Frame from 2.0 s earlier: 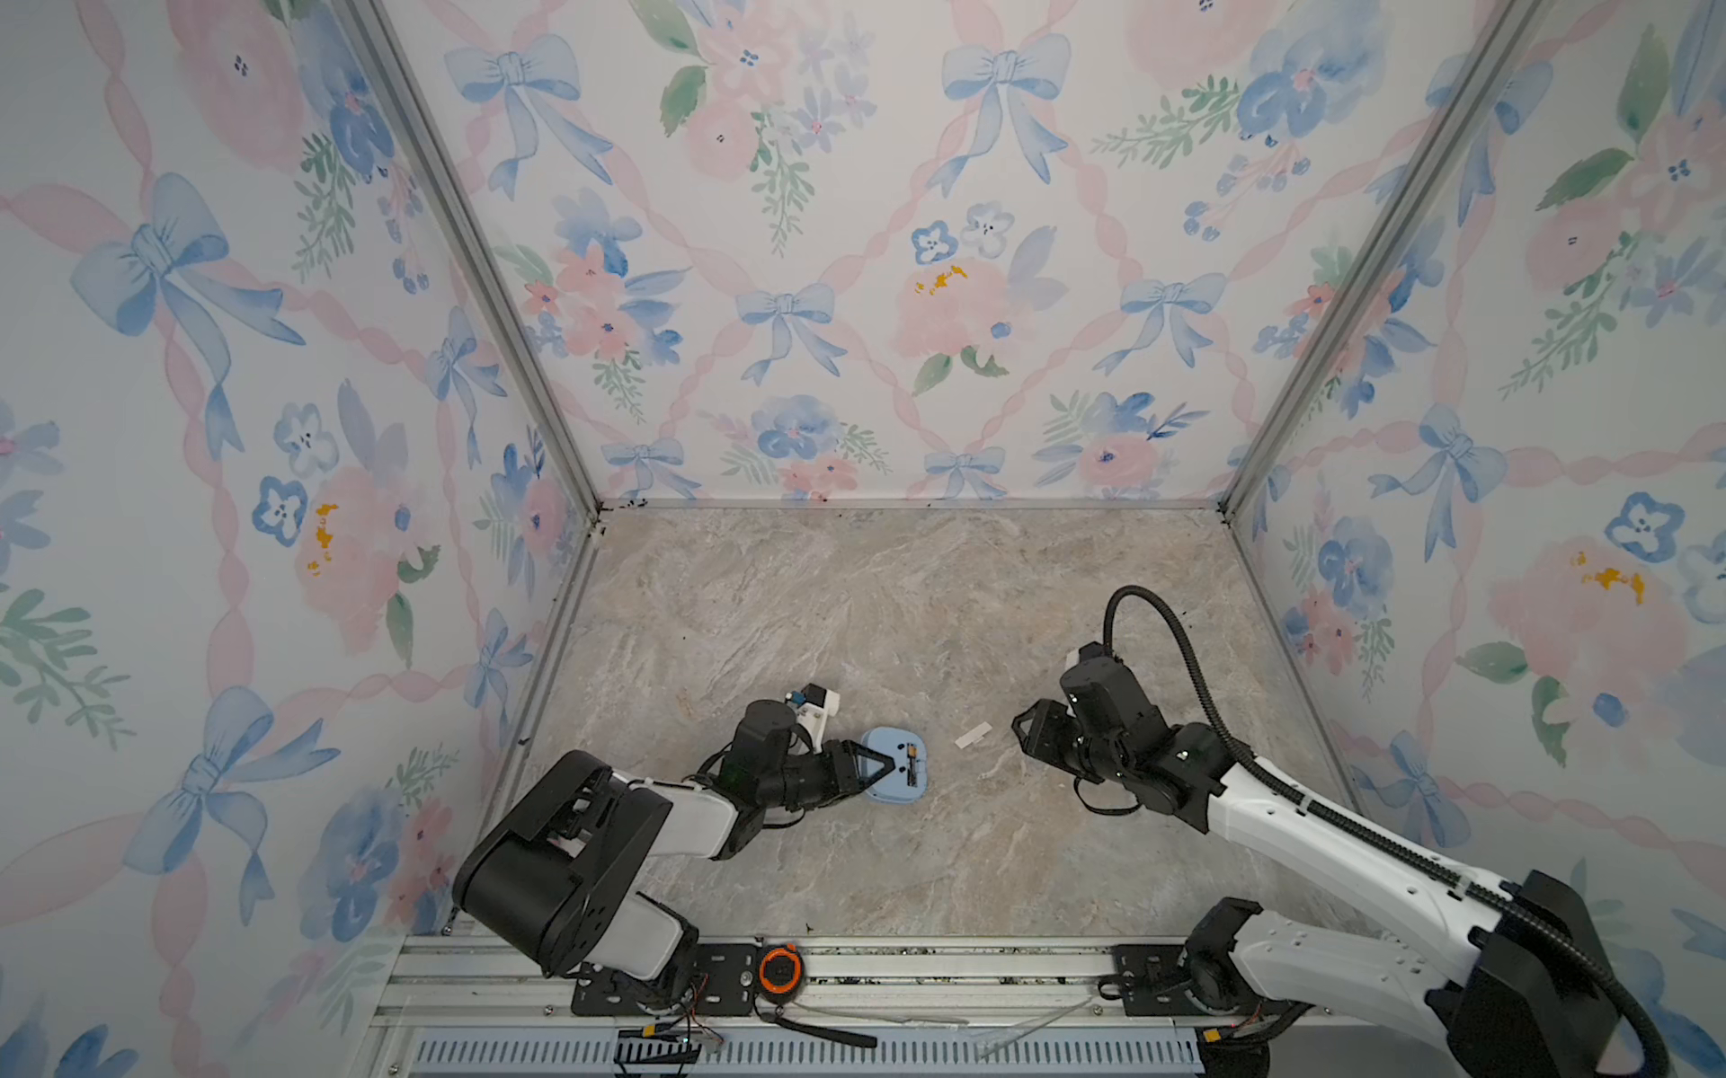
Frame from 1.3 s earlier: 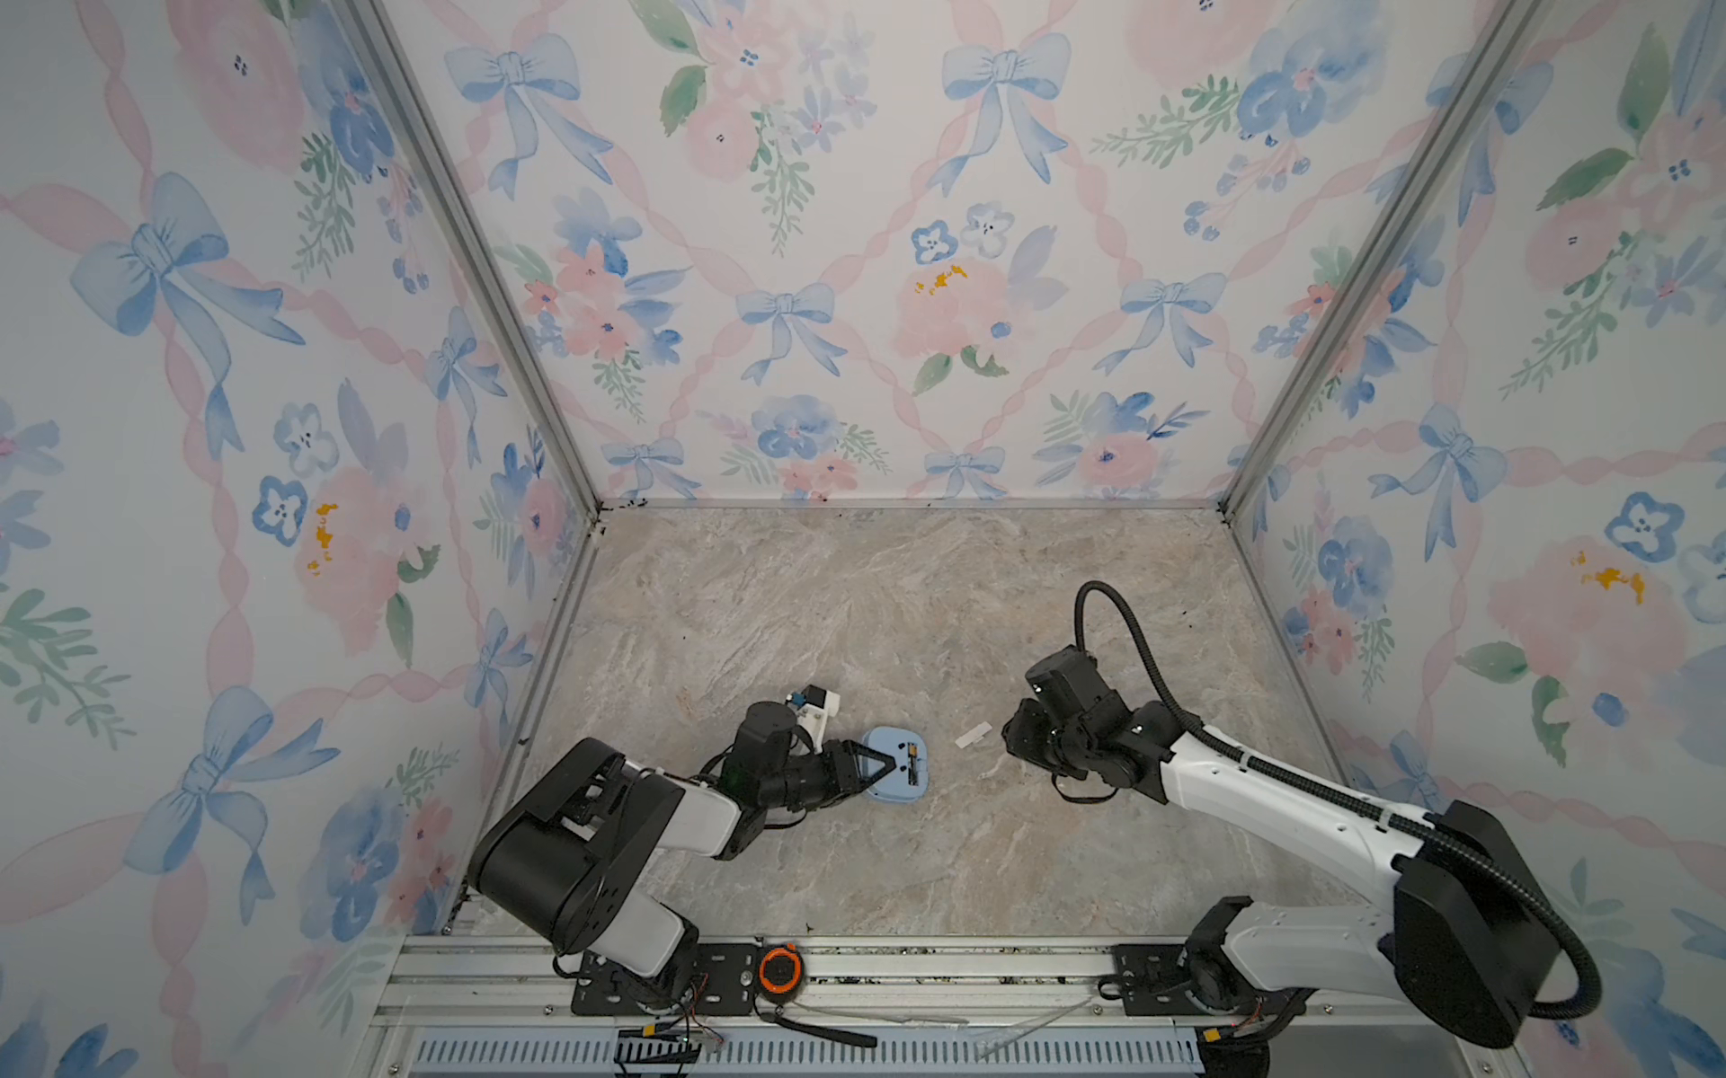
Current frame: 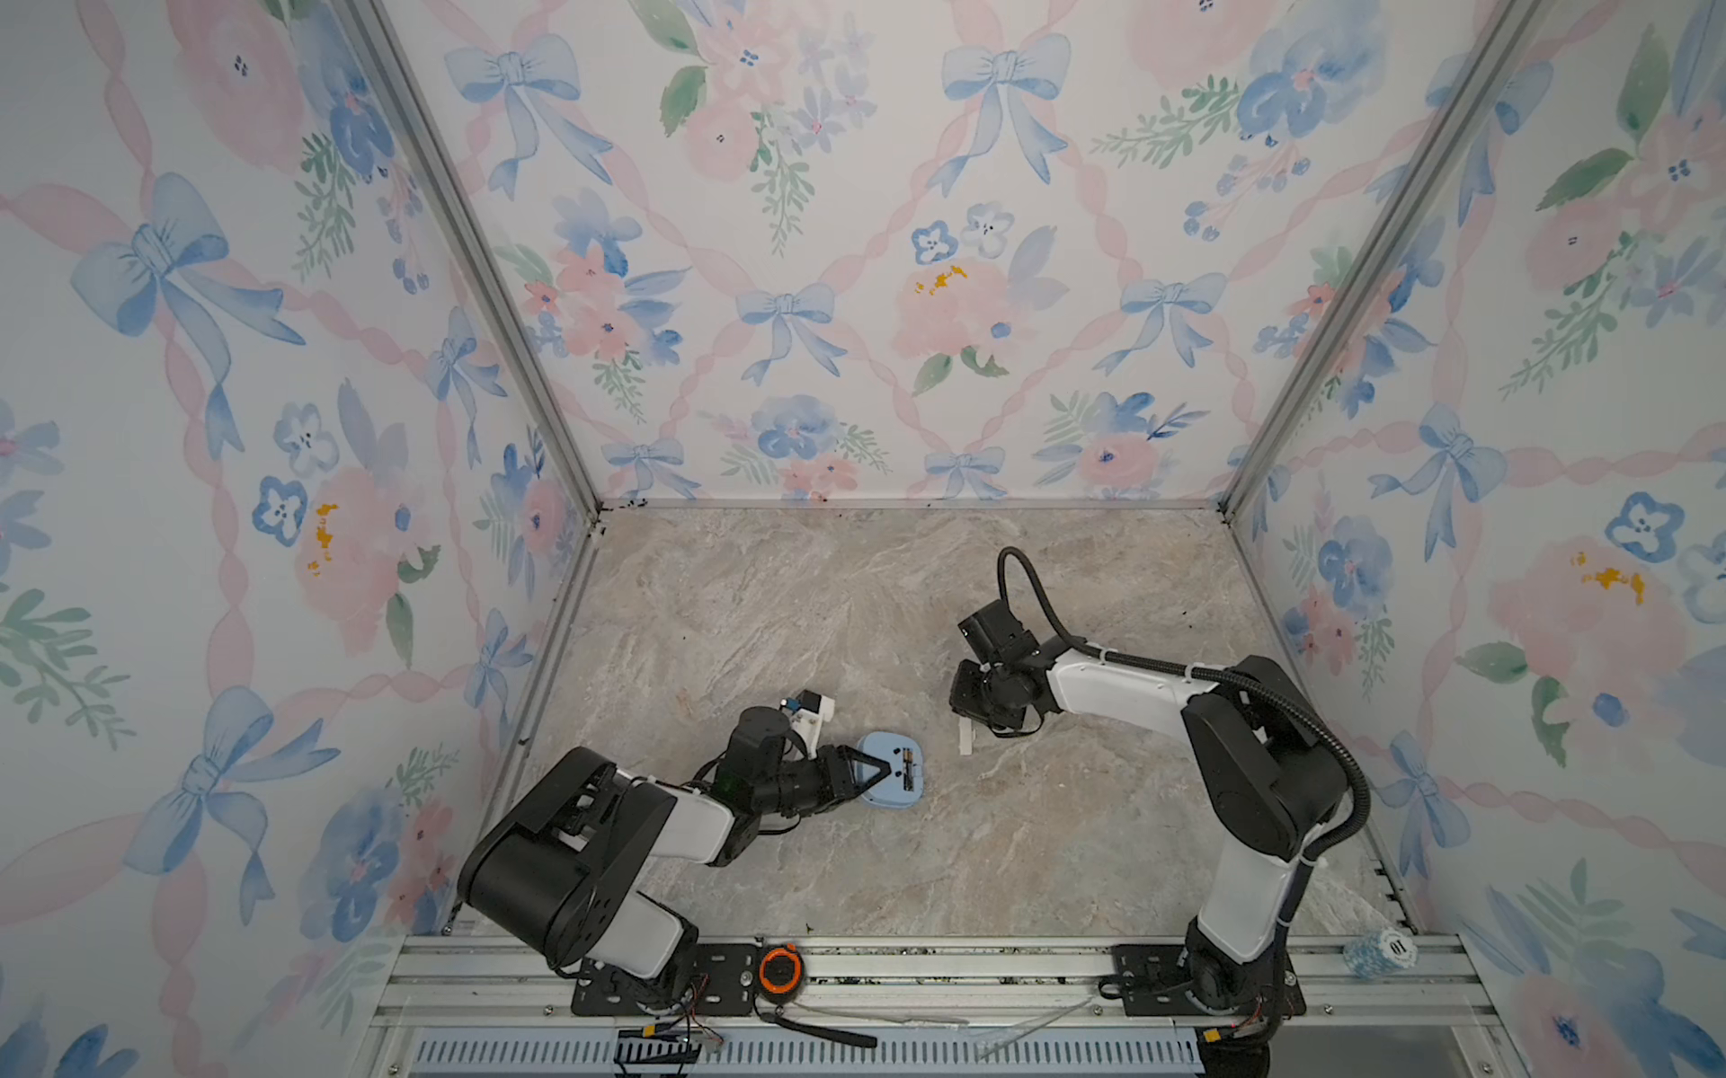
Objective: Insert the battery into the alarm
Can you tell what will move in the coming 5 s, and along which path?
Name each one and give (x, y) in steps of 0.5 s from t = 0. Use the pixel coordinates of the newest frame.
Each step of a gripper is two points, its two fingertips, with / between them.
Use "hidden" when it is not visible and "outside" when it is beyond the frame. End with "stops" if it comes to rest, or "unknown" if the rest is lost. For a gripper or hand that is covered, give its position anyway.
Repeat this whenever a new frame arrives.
robot's right gripper: (954, 702)/(972, 710) (965, 704)/(983, 710) (970, 721)/(1006, 718) (993, 713)/(1026, 705) (989, 741)/(1013, 748) (959, 739)/(976, 746) (957, 743)/(971, 749) (957, 745)/(964, 748) (957, 742)/(969, 748) (950, 747)/(962, 753) (954, 742)/(956, 742)

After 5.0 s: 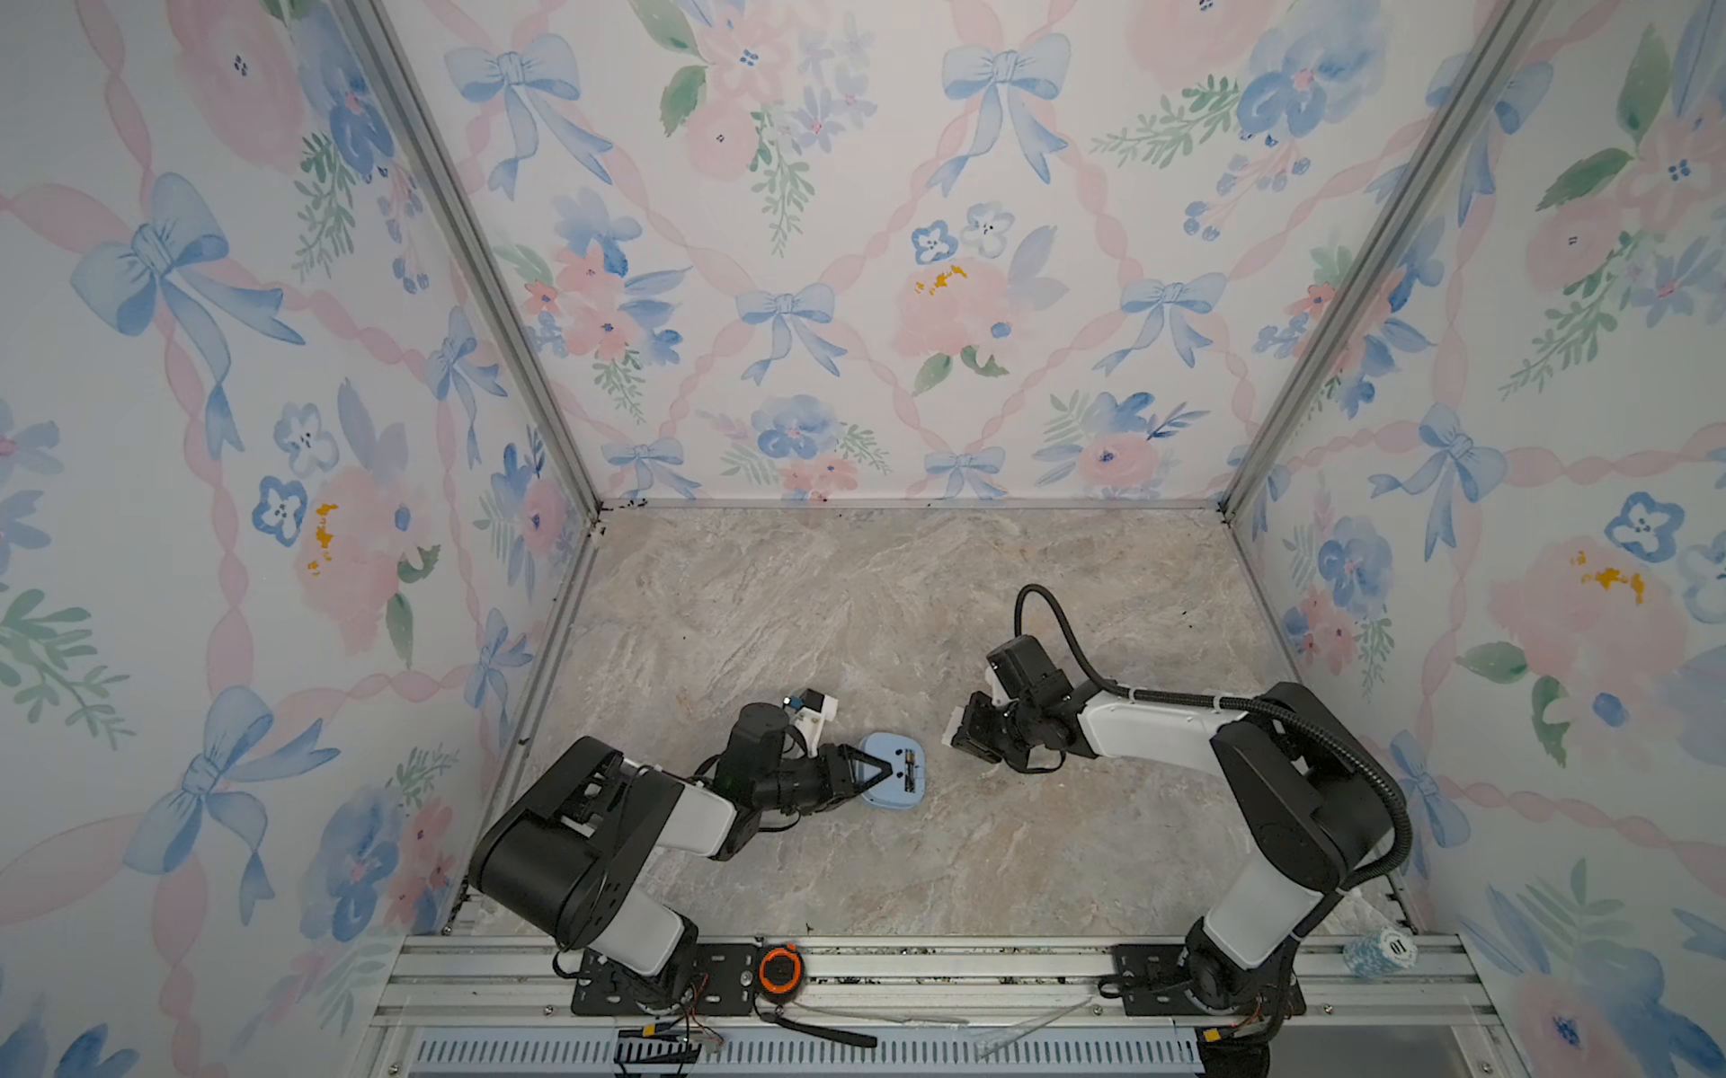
small white battery cover: (952, 728) (954, 730) (957, 730) (955, 730) (955, 730) (959, 716) (941, 733) (936, 750) (930, 768) (920, 771) (915, 773)
robot's right gripper: (954, 742)/(956, 742) (958, 734)/(959, 734) (974, 738)/(987, 744) (961, 730)/(974, 737) (964, 730)/(966, 731) (967, 728)/(968, 728) (951, 735)/(952, 735) (942, 752)/(943, 752) (938, 771)/(939, 771) (926, 774)/(928, 775) (924, 778)/(925, 778)

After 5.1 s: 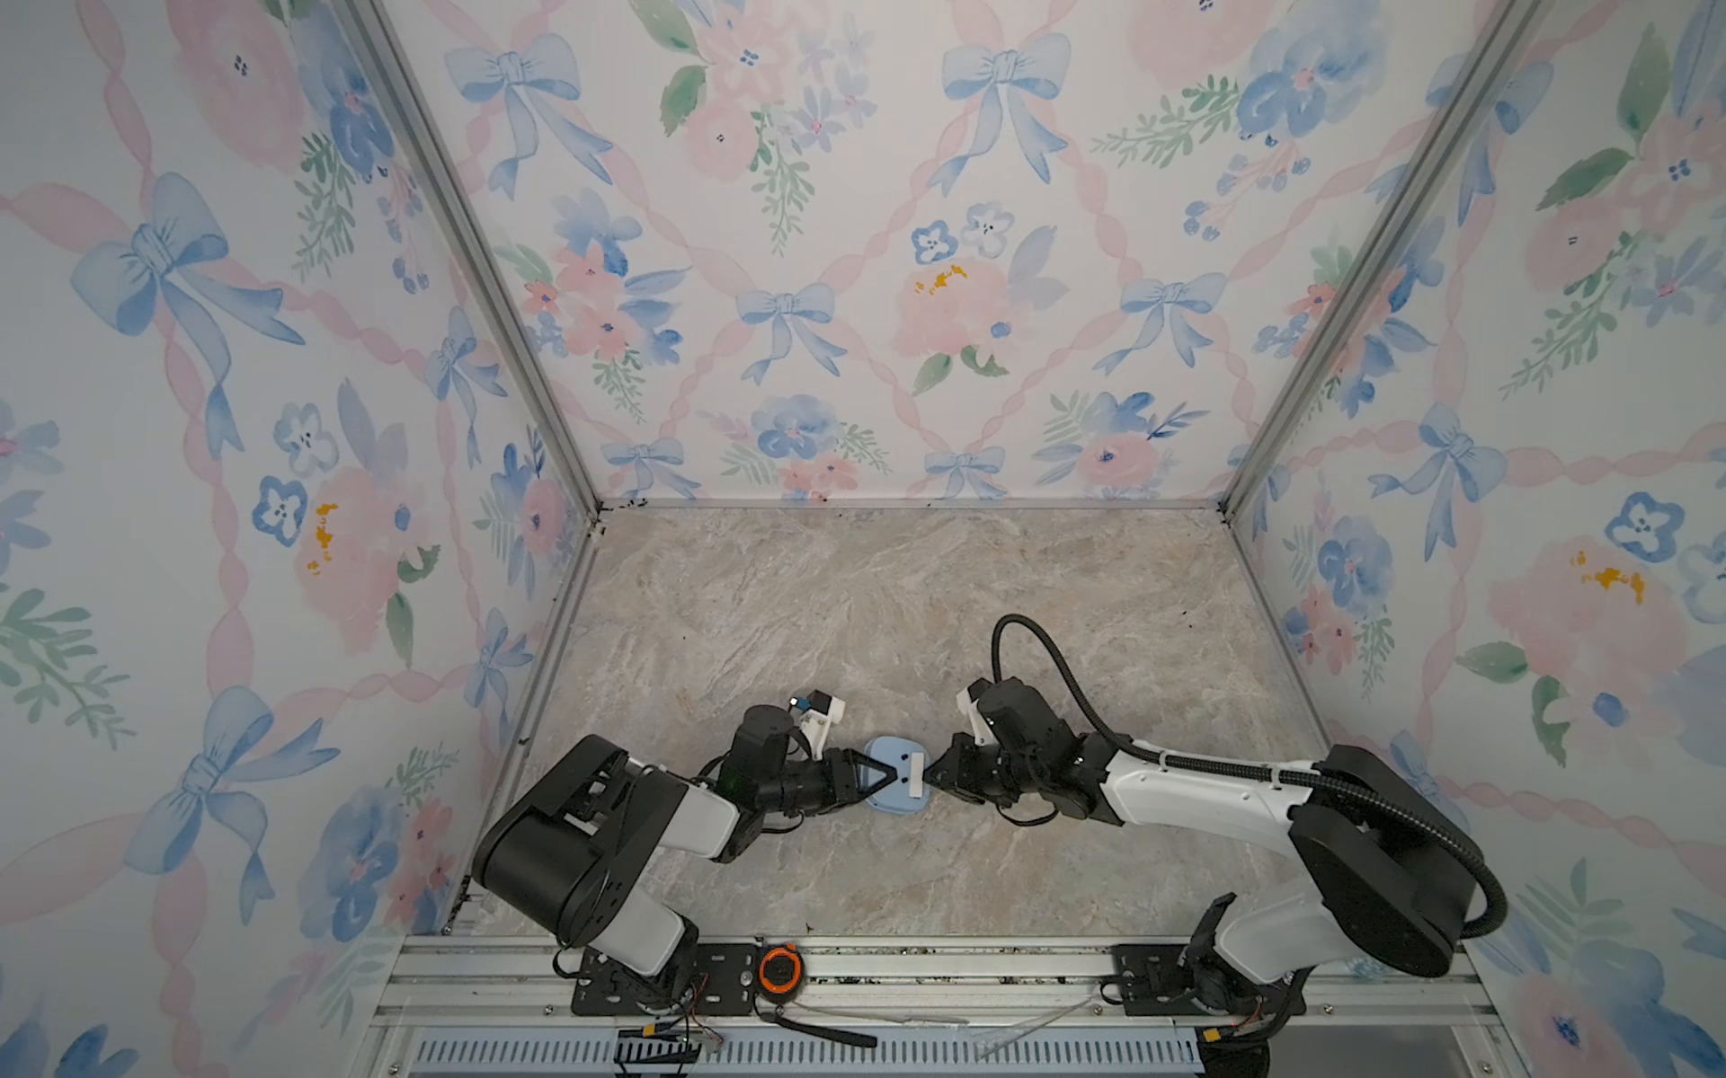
robot's left gripper: (881, 784)/(894, 778) (881, 783)/(894, 778) (879, 783)/(893, 777) (875, 783)/(889, 776) (874, 782)/(888, 776) (872, 780)/(887, 774) (872, 780)/(886, 774) (870, 778)/(884, 771) (870, 776)/(882, 757) (875, 765)/(885, 742) (876, 767)/(885, 742)
robot's right gripper: (923, 778)/(925, 778) (921, 779)/(922, 779) (914, 777)/(923, 780) (922, 774)/(928, 776) (913, 775)/(914, 776) (911, 776)/(912, 776) (912, 768)/(914, 768) (907, 766)/(909, 766) (891, 779)/(935, 747) (887, 802)/(917, 750) (896, 784)/(909, 755)

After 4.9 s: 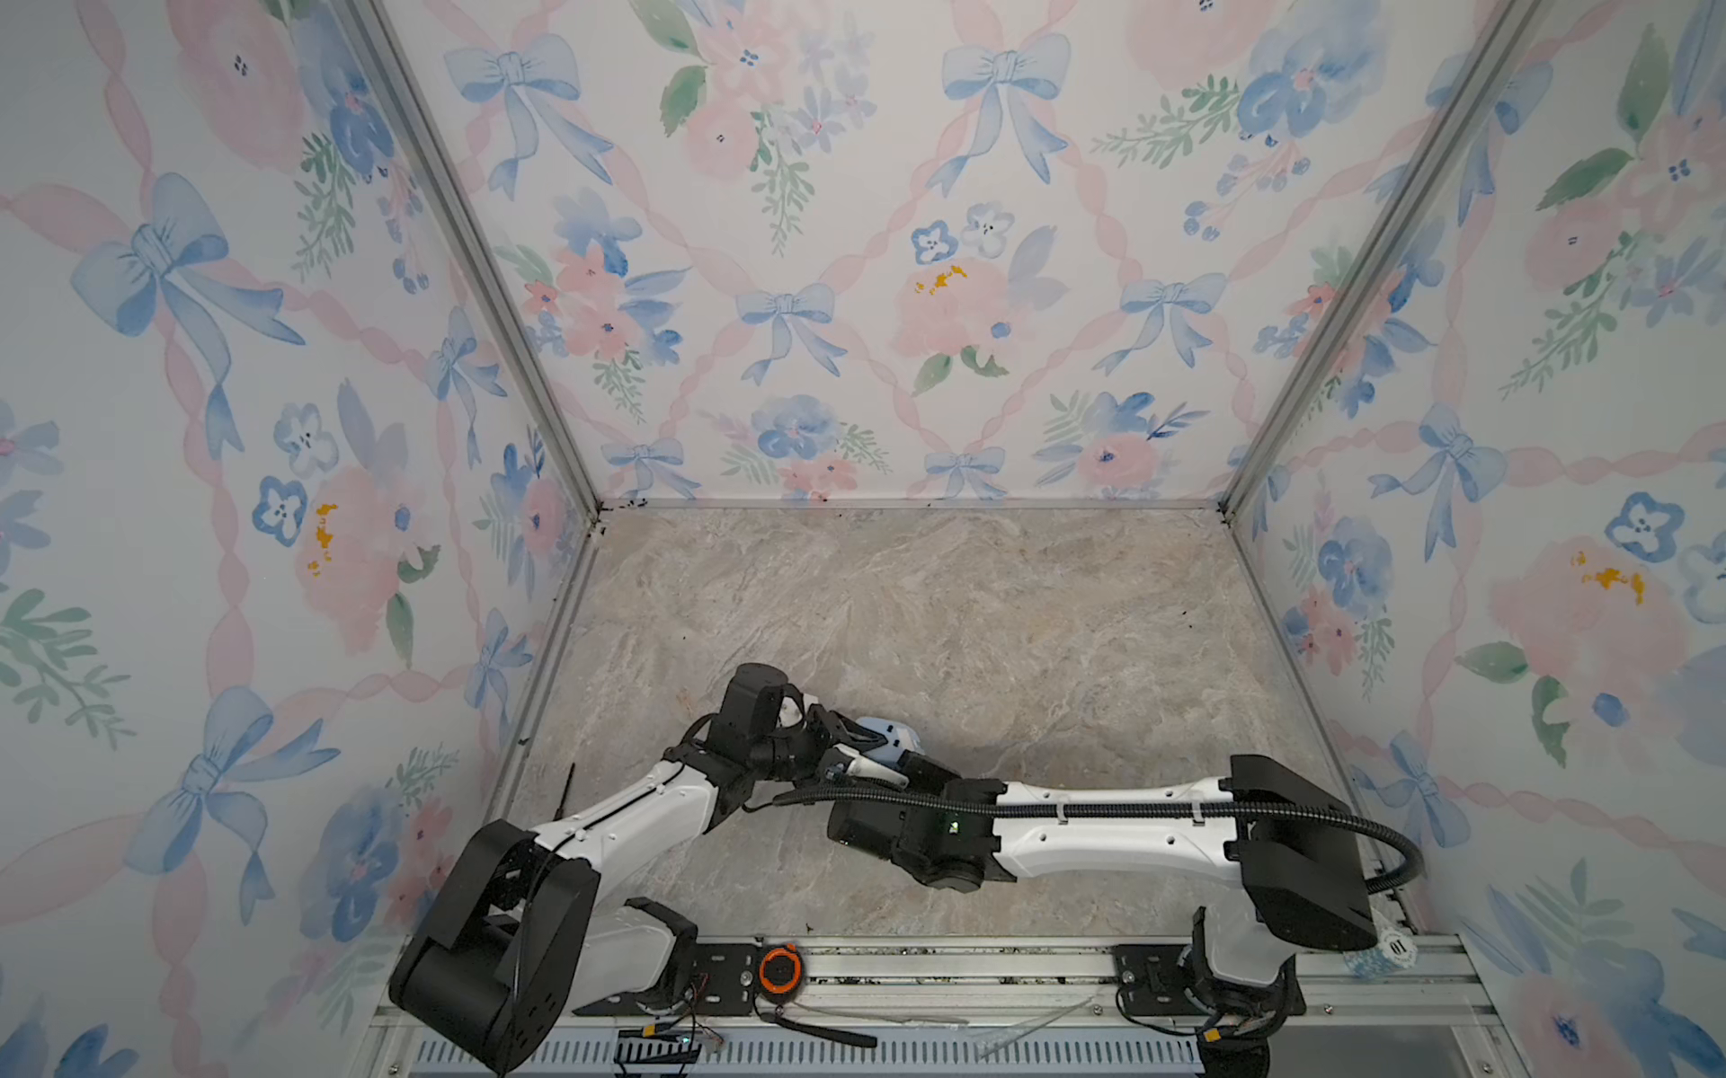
light blue alarm clock: (882, 749) (885, 749) (887, 754) (898, 737) (946, 701) (948, 734) (916, 758) (897, 763) stops
robot's left gripper: (875, 766)/(885, 742) (877, 768)/(886, 743) (877, 768)/(890, 737) (862, 764)/(891, 719) (813, 741)/(853, 703) (805, 731)/(841, 700) (823, 737)/(856, 709) (824, 750)/(858, 722) (822, 757)/(856, 729) (812, 757)/(848, 730) (807, 769)/(846, 742)
robot's right gripper: (894, 784)/(910, 753) (897, 785)/(911, 757) (897, 785)/(913, 758) (905, 773)/(923, 749) (956, 720)/(982, 707) (959, 738)/(980, 744) (926, 762)/(944, 773) (906, 768)/(924, 779) (902, 759)/(918, 770) (904, 755)/(919, 765) (918, 762)/(937, 777)

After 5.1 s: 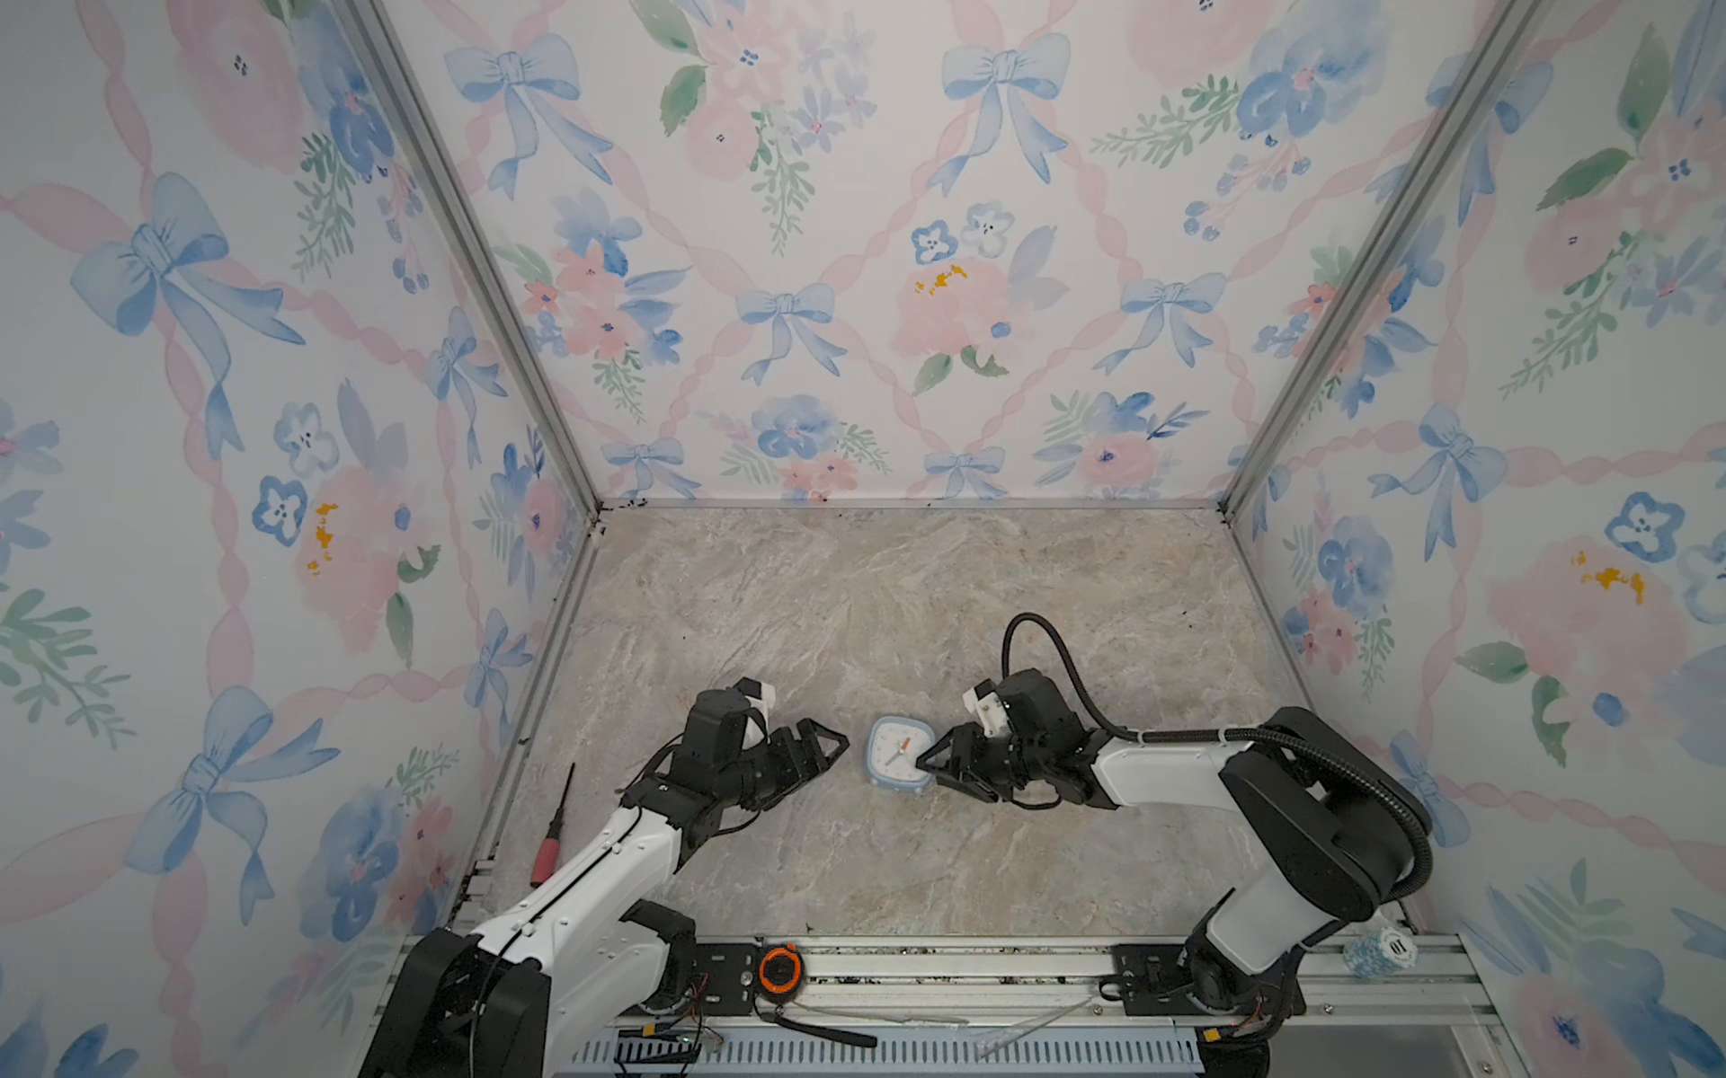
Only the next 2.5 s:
robot's left gripper: (808, 769)/(846, 742) (810, 762)/(849, 736) (776, 673)/(829, 652) (637, 689)/(706, 668) (661, 672)/(727, 665) (664, 660)/(731, 655)
robot's right gripper: (919, 763)/(939, 778) (921, 753)/(953, 774) (1033, 661)/(1087, 673) (1167, 683)/(1245, 707) (1138, 673)/(1204, 686) (1119, 646)/(1185, 653)

